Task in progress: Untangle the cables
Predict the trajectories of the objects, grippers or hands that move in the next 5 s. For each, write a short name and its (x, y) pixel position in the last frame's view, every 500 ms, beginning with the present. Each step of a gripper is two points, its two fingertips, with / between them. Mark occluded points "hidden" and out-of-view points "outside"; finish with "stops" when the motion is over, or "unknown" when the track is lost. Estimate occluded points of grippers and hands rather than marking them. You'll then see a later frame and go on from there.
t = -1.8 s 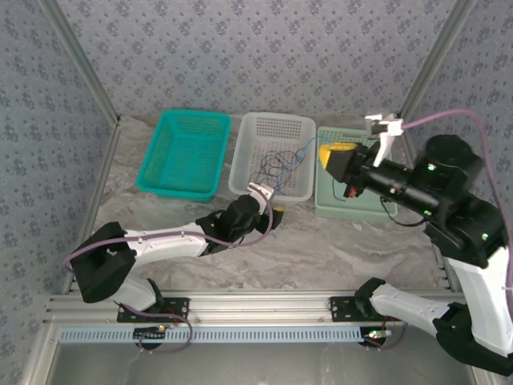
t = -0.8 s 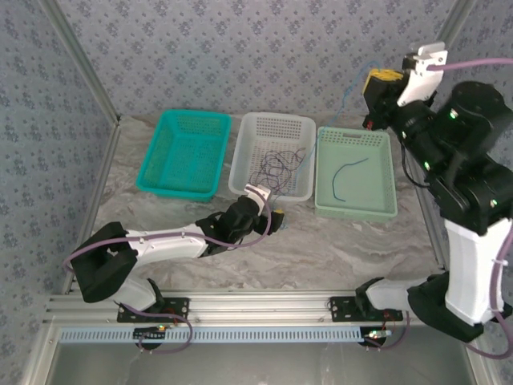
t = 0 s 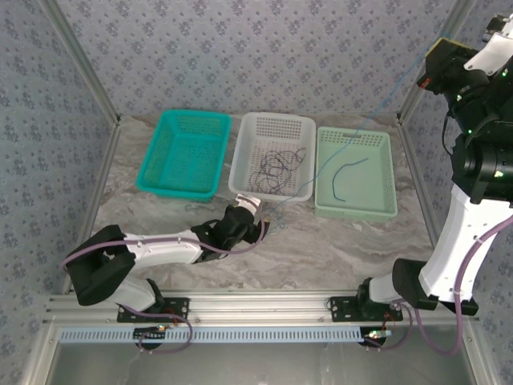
long blue cable: (358, 130) (364, 121) (417, 75) (391, 111) (383, 143) (368, 158) (357, 170) (355, 175) stops
robot's left gripper: (243, 210)/(264, 220) (239, 206)/(265, 218) (261, 195)/(282, 216) (260, 195)/(282, 216) (252, 198)/(274, 218) (248, 200)/(271, 219) (242, 203)/(265, 221) (234, 203)/(259, 218) (217, 205)/(243, 211) (221, 211)/(247, 217) (222, 211)/(248, 216)
robot's right gripper: (441, 42)/(442, 42) (451, 29)/(451, 29) (437, 38)/(438, 38) (442, 44)/(442, 45) (429, 55)/(430, 56) (405, 91)/(405, 91) (374, 133)/(383, 137) (335, 147)/(356, 151) (287, 213)/(302, 210) (269, 229)/(283, 225) (277, 239)/(279, 239)

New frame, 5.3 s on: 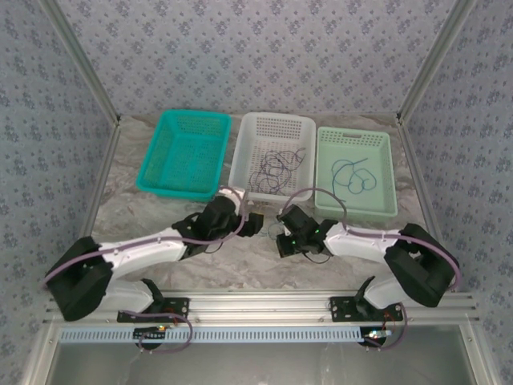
short blue cable: (273, 227) (275, 229) (277, 230) (277, 229) (278, 229) (278, 232) (279, 239) (281, 243) (283, 246) stops
white cable: (270, 222) (272, 224) (274, 225) (275, 225) (277, 225) (277, 227) (273, 229) (260, 217) (248, 205) (242, 196) (232, 182)
robot's left gripper: (238, 209)/(260, 215) (255, 219)/(270, 226) (265, 228)/(276, 231) (272, 226)/(272, 226) (270, 223)/(270, 223) (272, 223)/(273, 223) (275, 228)/(275, 229) (262, 215)/(262, 215) (236, 202)/(236, 203) (220, 189)/(221, 189) (209, 175)/(210, 175)
robot's right gripper: (280, 245)/(281, 245) (285, 244)/(289, 244) (283, 241)/(289, 241) (285, 241)/(294, 240) (285, 230)/(305, 230) (284, 232)/(304, 231) (275, 228)/(295, 226) (276, 234)/(293, 235) stops

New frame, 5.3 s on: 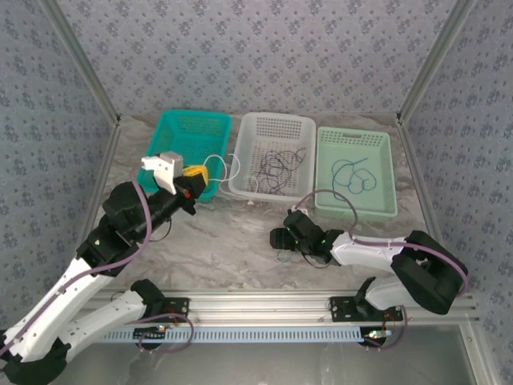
short blue cable: (283, 248) (283, 248) (281, 247) (281, 246) (281, 246) (283, 246) (288, 246) (293, 244) (293, 242) (295, 239) (300, 230)
white cable: (225, 174) (189, 155) (193, 174) (190, 177) (187, 179) stops
robot's left gripper: (206, 168)/(207, 169) (174, 148)/(175, 148) (177, 162)/(189, 159) (203, 172)/(231, 178) (221, 206)/(245, 217) (224, 205)/(248, 216) (226, 206)/(250, 216) (247, 216)/(266, 229) (273, 220)/(290, 234) (284, 226)/(299, 240) (276, 226)/(286, 232)
robot's right gripper: (275, 236)/(295, 236) (275, 236)/(295, 236) (279, 237)/(298, 237) (284, 230)/(303, 231) (295, 243)/(311, 244) (294, 252)/(306, 254) (302, 247)/(302, 247) (309, 239)/(309, 239) (306, 233)/(306, 233) (304, 230)/(305, 230) (310, 223)/(310, 223)

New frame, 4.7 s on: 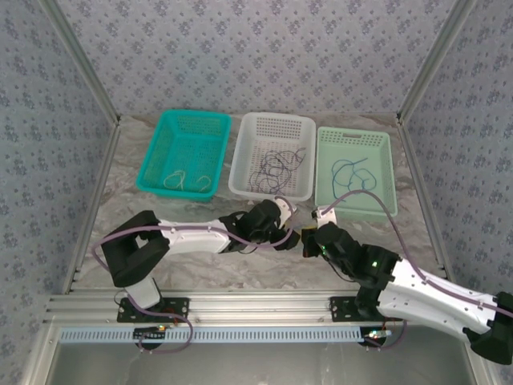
short blue cable: (297, 237) (302, 225) (307, 225) (306, 224) (307, 222) (302, 224) (298, 225) (283, 235) (279, 238) (296, 224) (332, 187)
robot's left gripper: (286, 226)/(298, 236) (270, 226)/(280, 232) (258, 220)/(274, 228) (273, 217)/(287, 230) (281, 224)/(293, 238) (288, 222)/(296, 234) (280, 218)/(281, 220) (273, 198)/(274, 199) (270, 186)/(275, 192) (252, 171)/(274, 192) (242, 172)/(267, 193)
robot's right gripper: (304, 229)/(304, 229) (315, 223)/(315, 223) (324, 223)/(324, 223) (318, 216)/(319, 216) (320, 214)/(320, 214) (311, 216)/(311, 216) (310, 224)/(311, 224) (285, 244)/(285, 243) (277, 247)/(278, 247) (300, 234)/(300, 234) (357, 184)/(357, 184)

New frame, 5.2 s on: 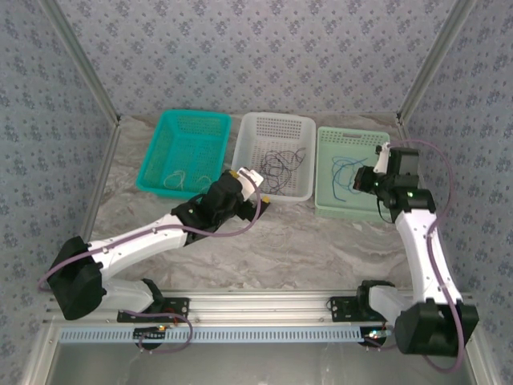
short blue cable: (346, 172) (347, 179) (349, 187) stops
robot's left gripper: (240, 177)/(264, 197) (239, 193)/(263, 210) (241, 209)/(263, 222) (240, 213)/(263, 223) (238, 211)/(262, 220) (244, 215)/(263, 222) (257, 219)/(257, 219) (259, 209)/(260, 209) (259, 209)/(259, 209) (261, 210)/(261, 211) (257, 205)/(258, 206)
robot's right gripper: (359, 174)/(359, 175) (351, 171)/(368, 177) (340, 169)/(363, 175) (327, 190)/(351, 193) (319, 196)/(348, 198) (319, 197)/(348, 200) (319, 196)/(347, 199) (298, 209)/(325, 206) (280, 213)/(306, 207) (267, 213)/(293, 207) (263, 218)/(288, 210)

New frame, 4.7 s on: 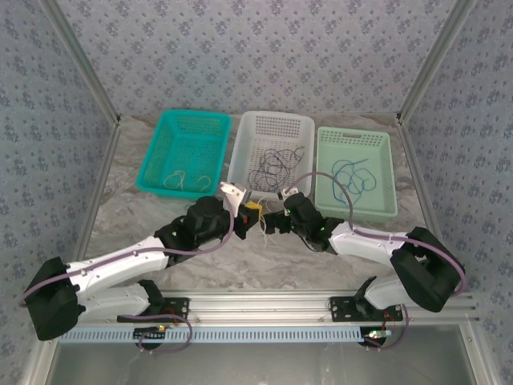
white cable: (265, 219) (263, 222) (254, 207) (258, 197) (264, 195) (257, 195) (245, 193) (240, 193) (246, 194) (247, 189) (237, 174)
robot's left gripper: (261, 208)/(261, 208) (250, 201)/(250, 201) (238, 186)/(239, 187) (236, 184)/(237, 185) (244, 187)/(245, 187) (239, 186)/(239, 187) (231, 181)/(231, 181) (233, 180)/(233, 180) (238, 178)/(239, 178) (238, 176)/(238, 176) (223, 155)/(223, 156)
robot's right gripper: (265, 217)/(290, 210) (267, 220)/(292, 213) (276, 228)/(301, 222) (279, 226)/(306, 219) (289, 224)/(316, 215) (304, 222)/(332, 212) (319, 224)/(349, 218) (300, 227)/(326, 221) (266, 236)/(289, 229) (260, 239)/(269, 236) (272, 242)/(276, 242)

